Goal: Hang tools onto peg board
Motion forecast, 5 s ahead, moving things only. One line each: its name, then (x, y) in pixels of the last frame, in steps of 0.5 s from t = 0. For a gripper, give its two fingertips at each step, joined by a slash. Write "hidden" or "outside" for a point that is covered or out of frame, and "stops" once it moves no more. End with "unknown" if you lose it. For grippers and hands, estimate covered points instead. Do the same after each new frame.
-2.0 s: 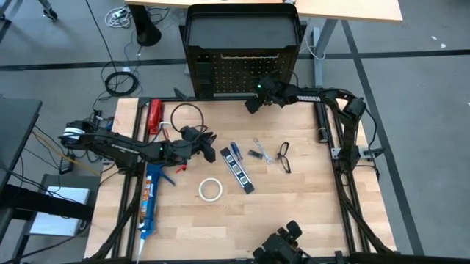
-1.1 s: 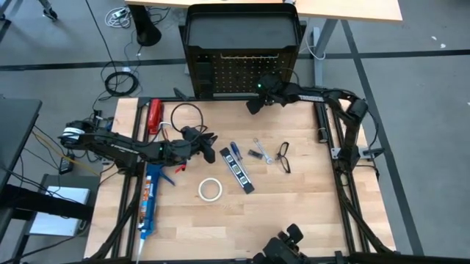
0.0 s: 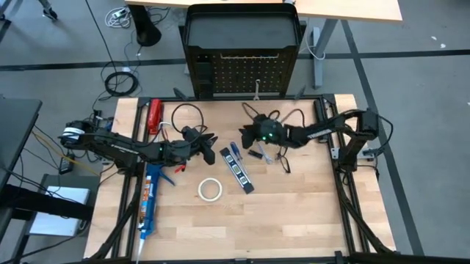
robot's left gripper: (215, 134)/(218, 137) (203, 125)/(207, 129) (183, 117)/(185, 119) (174, 113)/(175, 115) (176, 115)/(177, 117) stops
robot's right gripper: (240, 129)/(244, 126) (229, 134)/(231, 130) (206, 140)/(208, 138) (187, 146)/(187, 145) (181, 148)/(181, 147) (188, 127)/(189, 127) (195, 117)/(197, 115) (200, 116)/(201, 115) (238, 119)/(239, 119) (254, 106)/(256, 105) (254, 99)/(261, 97)

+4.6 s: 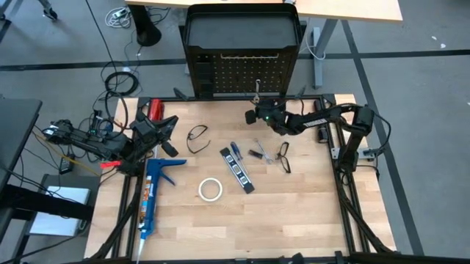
robot's left gripper: (177, 117)/(179, 118) (178, 117)/(179, 119) (177, 116)/(179, 118) (185, 121)/(186, 122) (191, 125)/(193, 127) stops
robot's right gripper: (255, 104)/(258, 103) (254, 98)/(261, 96) (256, 101)/(264, 99) (257, 98)/(264, 96) (253, 98)/(260, 96) (254, 97)/(259, 95) (250, 100)/(255, 98) (246, 101)/(249, 100) (246, 101)/(252, 99) (253, 103)/(259, 101) (255, 98)/(261, 96)

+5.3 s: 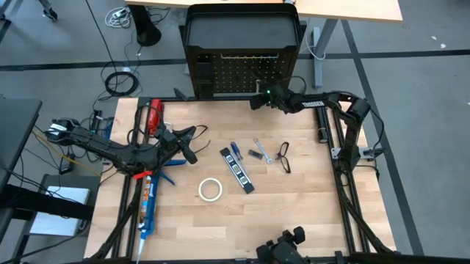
silver combination wrench: (257, 90) (257, 90) (257, 90) (257, 90) (257, 90) (257, 90) (257, 90) (256, 91) (256, 91) (250, 97) (255, 101)
robot's right gripper: (256, 97)/(262, 95) (253, 99)/(259, 97) (256, 97)/(261, 96) (254, 97)/(259, 96) (255, 97)/(256, 97) (253, 99)/(254, 99) (251, 102)/(252, 101) (250, 101)/(250, 101) (248, 102)/(249, 101) (244, 103)/(244, 103) (246, 111)/(246, 110)

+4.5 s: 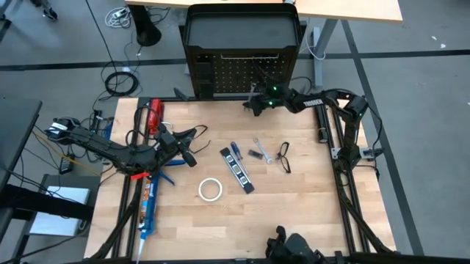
silver combination wrench: (250, 97) (255, 101) (260, 105) (261, 119) (265, 134) (267, 145) stops
robot's left gripper: (195, 129)/(197, 131) (196, 130)/(197, 131) (196, 131)/(197, 132) (203, 139)/(204, 141) (207, 145)/(208, 146) (207, 145)/(208, 147) (215, 145)/(216, 149) (207, 151)/(207, 153) (194, 155)/(194, 157) stops
robot's right gripper: (244, 103)/(244, 103) (246, 111)/(246, 110) (251, 110)/(252, 110) (255, 124)/(256, 124) (262, 139)/(262, 139) (266, 145)/(270, 143) (260, 123)/(261, 119) (288, 129)/(287, 127) (302, 146)/(301, 145) (303, 146)/(301, 145) (309, 146)/(307, 145)

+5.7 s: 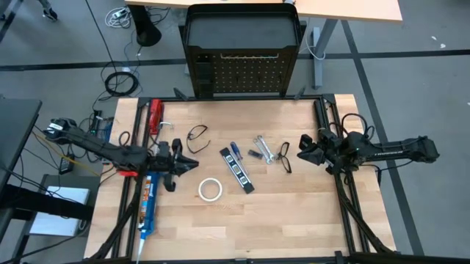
robot's left gripper: (199, 163)/(199, 165) (195, 172)/(195, 174) (189, 172)/(189, 174) (189, 169)/(189, 171) (185, 156)/(185, 158) (183, 141)/(184, 142) (182, 136)/(183, 137) stops
robot's right gripper: (298, 156)/(297, 155) (303, 155)/(301, 153) (300, 157)/(299, 156) (296, 161)/(295, 160) (294, 148)/(293, 147) (296, 130)/(296, 130) stops

